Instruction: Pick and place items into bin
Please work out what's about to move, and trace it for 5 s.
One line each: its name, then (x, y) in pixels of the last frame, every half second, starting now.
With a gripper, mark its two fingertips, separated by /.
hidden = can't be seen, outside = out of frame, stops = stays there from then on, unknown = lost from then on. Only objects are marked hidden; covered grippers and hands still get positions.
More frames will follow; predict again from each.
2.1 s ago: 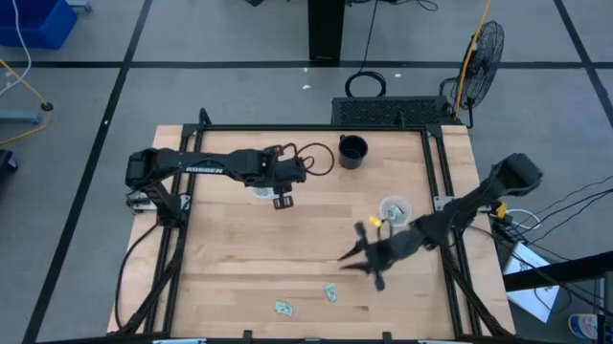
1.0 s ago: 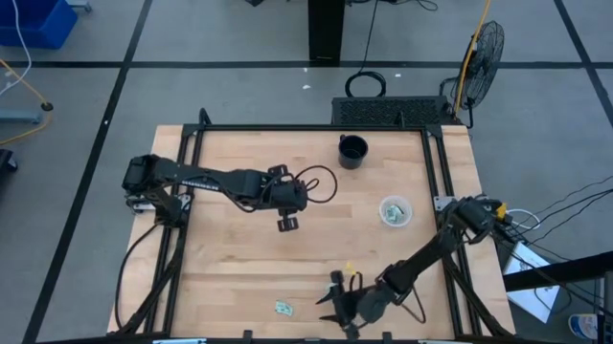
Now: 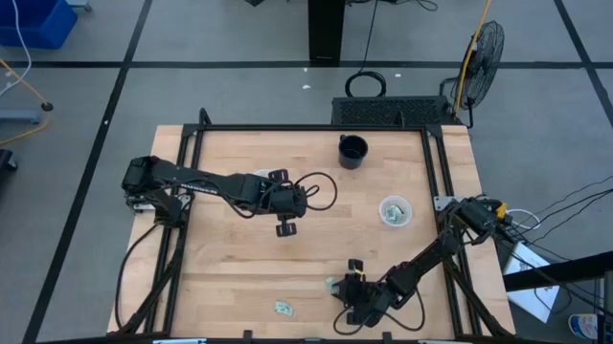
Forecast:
small teal packet: (331, 286) (341, 272) (384, 223) hidden hidden hidden hidden hidden hidden hidden hidden
small teal packet: (284, 308) (284, 308) (284, 308) (284, 308) (284, 308) (284, 308) (284, 308) (284, 308) (279, 278) (271, 227) (265, 186)
robot's left gripper: (295, 197)/(296, 205) (295, 197)/(296, 205) (295, 197)/(296, 205) (299, 197)/(301, 205) (295, 215)/(295, 222) (260, 284)/(258, 292) (279, 293)/(276, 302) (283, 299)/(281, 306) (283, 296)/(282, 297) (263, 201)/(263, 201) (263, 182)/(263, 183)
robot's right gripper: (333, 293)/(334, 285) (340, 277)/(340, 276) (384, 220)/(384, 219) (392, 213)/(393, 211) (390, 212)/(394, 208) (377, 214)/(380, 210) (358, 216)/(359, 210) (355, 219)/(356, 213) (355, 219)/(356, 213) (355, 218)/(356, 213) (354, 213)/(355, 207)

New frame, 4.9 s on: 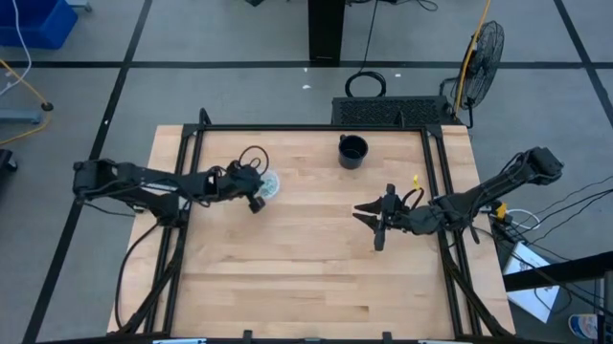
robot's left gripper: (264, 184)/(264, 184) (262, 183)/(265, 188) (244, 167)/(247, 173) (228, 175)/(231, 181) (245, 202)/(245, 209) (245, 200)/(244, 207) (232, 200)/(231, 207) (237, 206)/(235, 214) (239, 209)/(237, 216) (241, 202)/(240, 210) (241, 202)/(240, 209)
robot's right gripper: (354, 213)/(355, 207) (354, 213)/(356, 207) (359, 208)/(360, 202) (377, 203)/(379, 197) (385, 206)/(385, 200) (387, 205)/(388, 199) (385, 206)/(386, 200) (385, 207)/(385, 201) (386, 224)/(385, 218) stops

